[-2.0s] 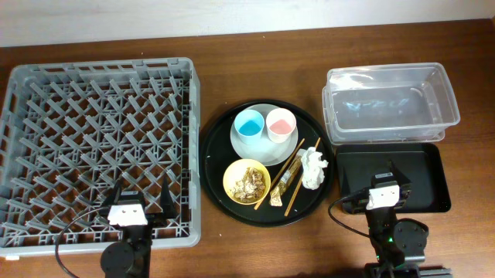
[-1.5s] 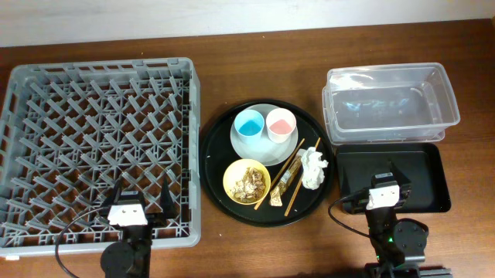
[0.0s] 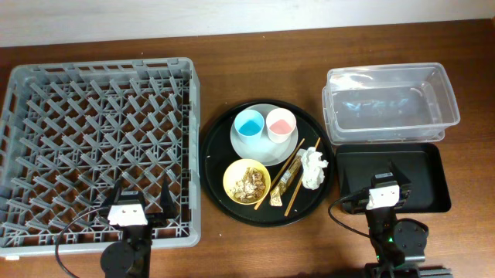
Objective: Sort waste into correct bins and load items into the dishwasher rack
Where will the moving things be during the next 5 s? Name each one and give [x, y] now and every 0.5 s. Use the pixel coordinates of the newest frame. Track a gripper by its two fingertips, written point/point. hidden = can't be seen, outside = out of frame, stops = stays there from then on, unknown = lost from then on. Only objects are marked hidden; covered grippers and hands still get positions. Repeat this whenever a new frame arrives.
crumpled white napkin: [313, 168] [313, 168] [313, 168] [313, 168] [313, 168] [312, 168] [334, 146] [356, 124] [374, 110] hidden [374, 110]
robot's right gripper: [346, 168]/[388, 161] [343, 166]/[385, 157] [357, 156]/[398, 153] [344, 131]/[374, 138] [306, 161]/[332, 163] [302, 170]/[325, 172] [312, 159]/[319, 159] [363, 105]/[372, 107] [359, 84]/[396, 99] [301, 162]/[314, 166] [281, 176]/[295, 182]

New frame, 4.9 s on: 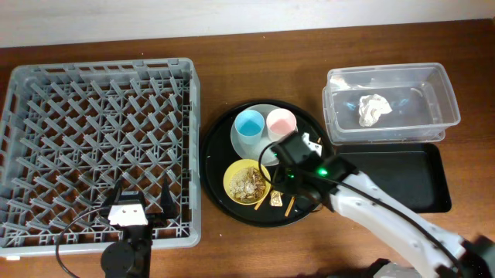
gold foil wrapper: [288, 178] [290, 185] [348, 141] [373, 125] [379, 127] stops
robot's right gripper: [280, 179]/[294, 184] [285, 179]/[290, 181] [343, 122]/[343, 122] [386, 105]/[397, 117] [350, 103]/[372, 118] [244, 192]/[262, 183] [225, 201]/[240, 190] [226, 199]/[237, 191] [234, 203]/[244, 195] [243, 199]/[248, 195] [241, 199]/[246, 195]

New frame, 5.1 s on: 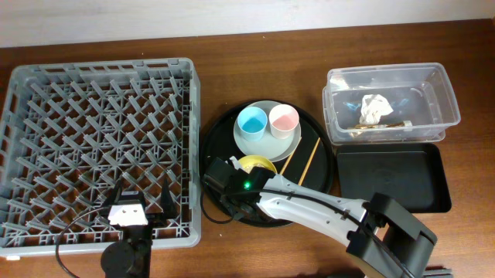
yellow bowl: [254, 177] [254, 177] hidden [370, 145] [382, 153] [387, 156] [399, 160] [404, 163] [398, 162] [363, 138] [284, 162]
food scraps: [254, 180] [254, 180] hidden [374, 153] [388, 161] [390, 175] [389, 184] [393, 185] stops
wooden chopstick: [280, 175] [280, 175] [292, 180] stops
robot's right gripper: [241, 199]/[246, 195] [242, 199]/[246, 197] [241, 196]/[241, 196] [313, 147]/[313, 147] [385, 144]/[385, 144] [386, 152]/[386, 152] [422, 156]/[422, 156] [430, 155]/[430, 155] [419, 155]/[419, 155] [374, 110]/[375, 110] [253, 180]/[253, 180]

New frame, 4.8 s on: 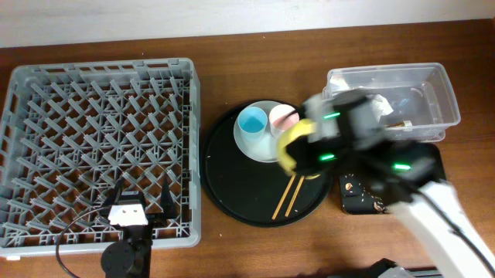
yellow bowl: [302, 149] [256, 181] [253, 185] stops
pink cup: [284, 121] [284, 121] [284, 121] [284, 121] [284, 121] [284, 121] hidden hidden hidden hidden [286, 103]
robot's right gripper: [282, 155]/[282, 155] [240, 186]/[240, 185] [252, 175]/[262, 171] [405, 142]/[422, 150] [390, 142]/[411, 149] [297, 124]/[307, 117] [277, 133]/[285, 124] [272, 130]/[277, 123] [275, 137]/[279, 130] [278, 135]/[278, 135] [279, 117]/[279, 117]

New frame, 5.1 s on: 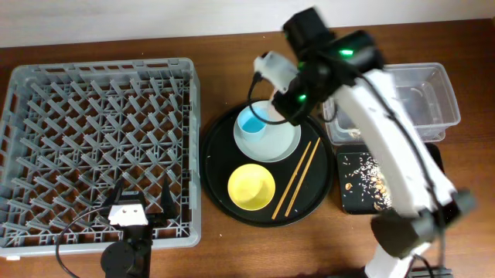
pink cup: [286, 103] [337, 89] [313, 91] [276, 112] [273, 115] [278, 114] [275, 115] [248, 131] [237, 136] [236, 136] [234, 140]
robot's left gripper: [122, 182]/[164, 179] [126, 178]/[172, 183] [159, 113]/[196, 128] [220, 116]/[219, 135] [240, 115]/[234, 146] [248, 119]/[241, 154] [230, 122]/[231, 171] [231, 122]/[230, 172] [231, 127]/[230, 165] [229, 128]/[228, 160] [236, 133]/[234, 167]
robot's right gripper: [280, 108]/[280, 108] [348, 94]/[348, 94] [323, 95]/[323, 95] [296, 118]/[296, 117] [280, 139]/[280, 139] [283, 138]/[283, 138] [286, 130]/[286, 130] [261, 149]/[261, 149] [253, 157]/[252, 156] [251, 155]/[251, 154] [250, 159]/[249, 158]

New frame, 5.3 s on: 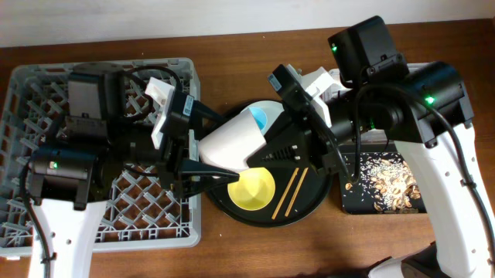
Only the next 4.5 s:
pink cup: [232, 144] [236, 143] [228, 137] [175, 130] [157, 144] [164, 167] [174, 173] stops
robot's left gripper: [241, 130]/[237, 174] [239, 137]/[237, 169] [224, 130]/[223, 162] [145, 133]/[170, 139] [143, 166]/[166, 164] [150, 178]/[171, 176] [140, 175]/[178, 171] [153, 140]/[173, 137] [155, 140]/[173, 137] [158, 140]/[176, 137]
robot's right gripper: [248, 164]/[247, 163] [250, 172]/[244, 159] [283, 139]/[273, 105] [310, 106]/[331, 82] [329, 105]/[362, 82] [331, 105]/[364, 82] [331, 105]/[364, 82] [328, 103]/[361, 80] [253, 120]/[271, 101] [208, 129]/[237, 109]

